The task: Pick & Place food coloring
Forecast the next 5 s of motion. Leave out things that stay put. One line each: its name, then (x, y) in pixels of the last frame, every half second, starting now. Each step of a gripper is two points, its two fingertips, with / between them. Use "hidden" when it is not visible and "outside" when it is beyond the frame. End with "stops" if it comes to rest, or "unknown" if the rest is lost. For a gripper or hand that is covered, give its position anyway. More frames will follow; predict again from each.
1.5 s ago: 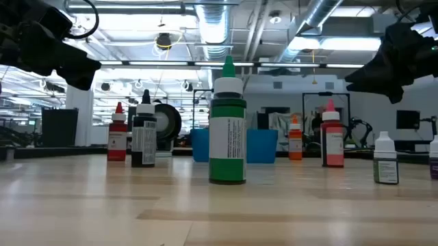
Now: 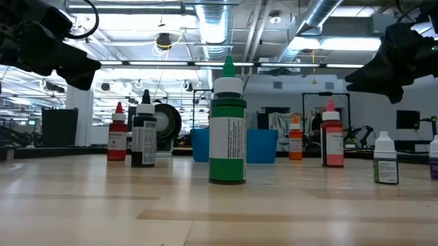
robot's left gripper: (99, 67)/(86, 59) (99, 67)/(86, 59) (99, 67)/(86, 58) (99, 67)/(86, 59) (101, 68)/(89, 60) (109, 75)/(101, 68) stops
robot's right gripper: (345, 83)/(347, 90) (345, 83)/(347, 90) (345, 83)/(347, 90) (345, 83)/(347, 90) (345, 83)/(347, 89) (344, 79)/(345, 86) (341, 60)/(342, 67) (323, 42)/(324, 45) (306, 46)/(308, 47) (304, 80)/(306, 79) (300, 109)/(301, 107)

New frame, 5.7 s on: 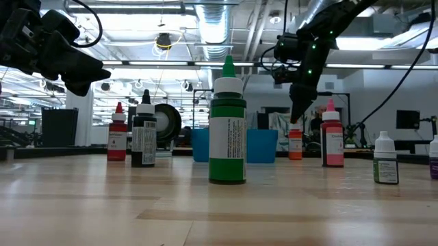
orange food coloring bottle: (295, 139) (295, 139) (295, 139) (295, 139) (294, 139) (285, 140) (275, 141) (266, 147) (264, 152) stops
robot's right gripper: (292, 123)/(292, 120) (293, 123)/(294, 120) (294, 123)/(295, 121) (295, 123)/(296, 122) (295, 122)/(295, 122) (295, 123)/(295, 123) (295, 123)/(295, 122) (294, 122)/(294, 122) (284, 118)/(284, 118) (278, 119)/(281, 120) (269, 137)/(273, 135)

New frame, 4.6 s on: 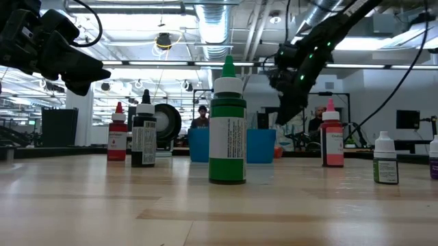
orange food coloring bottle: (264, 152) (264, 152) (264, 152) (264, 152) (267, 152) (272, 151) (278, 150) (260, 102) (243, 53) (217, 19) (187, 12)
robot's left gripper: (109, 77)/(102, 69) (109, 77)/(102, 69) (113, 77)/(107, 70) (112, 77)/(107, 69) (112, 78)/(107, 70) (112, 78)/(107, 70) (112, 78)/(107, 70) (112, 78)/(107, 68) (113, 74)/(109, 64) (117, 32)/(111, 19) (121, 13)/outside
robot's right gripper: (277, 125)/(280, 127) (270, 136)/(273, 135) (273, 144)/(277, 142) (271, 155)/(275, 152) (272, 154)/(275, 153) (275, 154)/(278, 153) (287, 152)/(290, 152) (297, 127)/(299, 128) (268, 74)/(268, 80) (228, 16)/(225, 24) (188, 22)/(186, 31)

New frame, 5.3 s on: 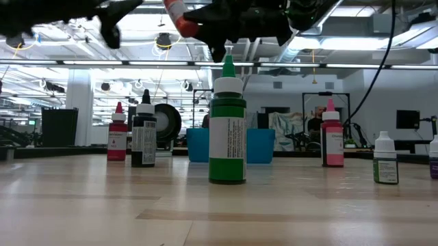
orange food coloring bottle: (178, 14) (183, 11) (185, 16) (186, 17) (186, 16) (186, 19) (186, 19) (185, 20) stops
robot's left gripper: outside outside (180, 4)/outside (180, 19)/(180, 5) (181, 11)/outside (181, 15)/outside (182, 12)/outside (182, 11)/outside (182, 13)/outside (182, 11)/outside (199, 16)/outside

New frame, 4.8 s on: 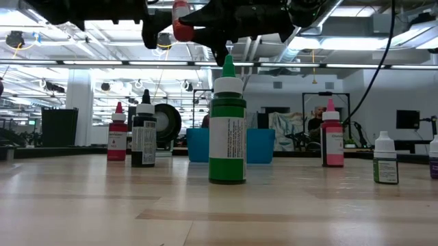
orange food coloring bottle: (182, 18) (182, 19) (183, 21) (183, 22) (184, 24) (186, 28) (189, 32) (206, 54) (218, 70) hidden hidden
robot's left gripper: (188, 15)/outside (194, 12)/outside (186, 15)/(185, 1) (186, 8)/(185, 6) (186, 7)/(186, 4) (186, 9)/(186, 7) (187, 11)/(187, 9) (202, 30)/(202, 29) (235, 60)/(236, 59) (247, 78)/(248, 77) (230, 94)/(231, 94)
robot's right gripper: (181, 23)/(181, 34) (182, 26)/(182, 36) (182, 27)/(182, 37) (182, 27)/(182, 36) (183, 26)/(183, 38) (188, 25)/(187, 45) (203, 43)/(201, 62) (223, 50)/(222, 65) (248, 37)/(246, 49) (254, 39)/(253, 50) (255, 40)/(253, 51)

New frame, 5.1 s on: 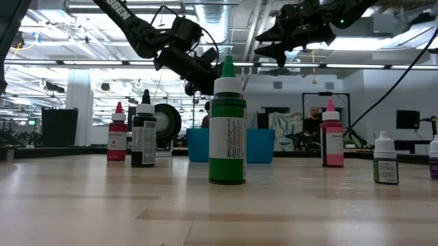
robot's left gripper: (228, 95)/(230, 95) (224, 102)/(225, 102) (218, 110)/(219, 110) (214, 115)/(216, 115) (217, 116)/(219, 116) (218, 118)/(220, 118) (217, 118)/(220, 118) (213, 112)/(220, 112) (205, 63)/(212, 62) (153, 70)/(161, 66) (123, 82)/(132, 78)

